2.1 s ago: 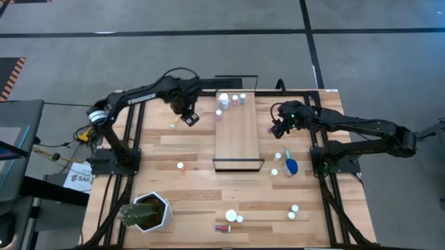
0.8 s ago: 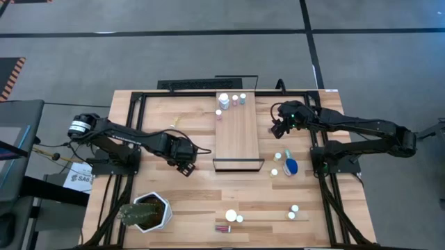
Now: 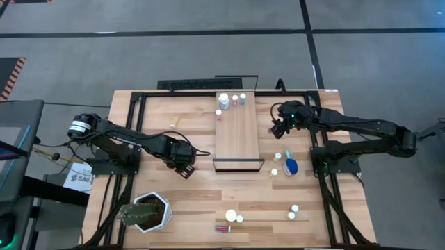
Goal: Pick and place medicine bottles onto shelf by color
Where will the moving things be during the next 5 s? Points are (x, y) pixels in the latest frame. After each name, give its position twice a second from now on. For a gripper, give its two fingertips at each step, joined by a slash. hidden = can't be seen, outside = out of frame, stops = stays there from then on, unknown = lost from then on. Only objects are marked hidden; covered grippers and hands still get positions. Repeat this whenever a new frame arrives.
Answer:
robot's left gripper: (178, 165)/(182, 168) (184, 153)/(188, 155) (199, 132)/(201, 136) (216, 124)/(218, 128) (224, 122)/(225, 127) (227, 116)/(227, 120) (224, 119)/(225, 123) (226, 117)/(226, 122) (227, 114)/(228, 118) stops

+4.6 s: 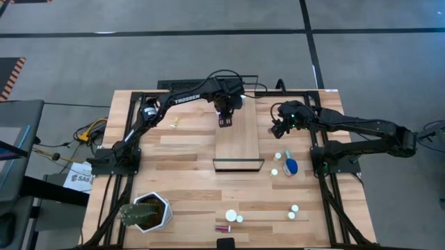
robot's left gripper: (227, 111)/(228, 117) (226, 110)/(227, 116) (223, 112)/(224, 118) (200, 117)/(202, 124) (185, 120)/(188, 125) (180, 118)/(182, 124) (180, 116)/(182, 122) (179, 116)/(182, 122) (179, 117)/(182, 123) stops
robot's right gripper: (272, 121)/(278, 115) (272, 121)/(278, 115) (272, 121)/(278, 115) (272, 120)/(279, 114) (268, 117)/(275, 111) (259, 118)/(265, 117) (252, 139)/(256, 135) (261, 138)/(266, 131) (274, 148)/(281, 140) (274, 155)/(280, 146) (274, 157)/(280, 148)

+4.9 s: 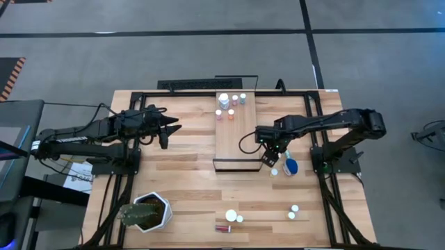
robot's right gripper: (274, 157)/(279, 149) (273, 156)/(278, 147) (279, 160)/(280, 150) (278, 163)/(279, 152) (277, 163)/(279, 153) (277, 159)/(278, 154) (270, 144)/(272, 139) (258, 124)/(262, 119) (249, 116)/(252, 112) (244, 112)/(248, 108) (240, 112)/(245, 107)

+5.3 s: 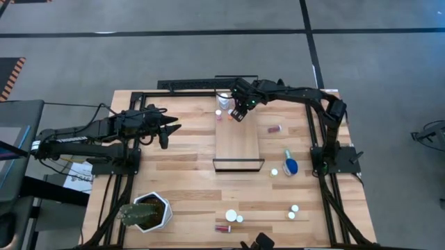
robot's right gripper: (238, 112)/(243, 106) (242, 104)/(247, 97) (273, 113)/(278, 105) (284, 137)/(290, 131) (279, 165)/(280, 157) (277, 176)/(277, 168) stops

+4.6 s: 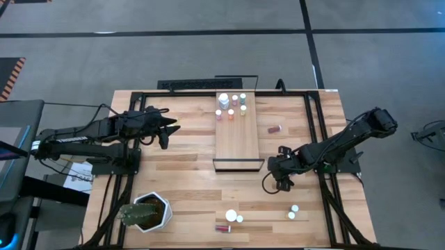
robot's right gripper: (274, 178)/(274, 168) (273, 176)/(274, 169) (279, 169)/(280, 163) (271, 135)/(274, 130) (257, 114)/(261, 111) (248, 108)/(251, 104) (247, 108)/(251, 103) (246, 107)/(251, 101) (256, 106)/(261, 99) (281, 140)/(288, 132) (294, 163)/(302, 158)

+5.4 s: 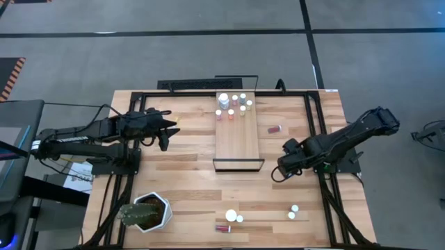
large bottle with blue cap: hidden hidden (290, 167) (291, 168) (291, 168) (292, 168) (288, 158) (275, 131) (259, 122) (251, 121) (250, 120)
robot's right gripper: (292, 166)/(300, 160) (292, 168)/(299, 161) (292, 167)/(301, 158) (288, 167)/(297, 156) (289, 172)/(298, 162) (286, 173)/(293, 165) (285, 163)/(291, 156) (268, 134)/(274, 128) (253, 128)/(257, 120) (248, 127)/(250, 119) (247, 125)/(249, 116)

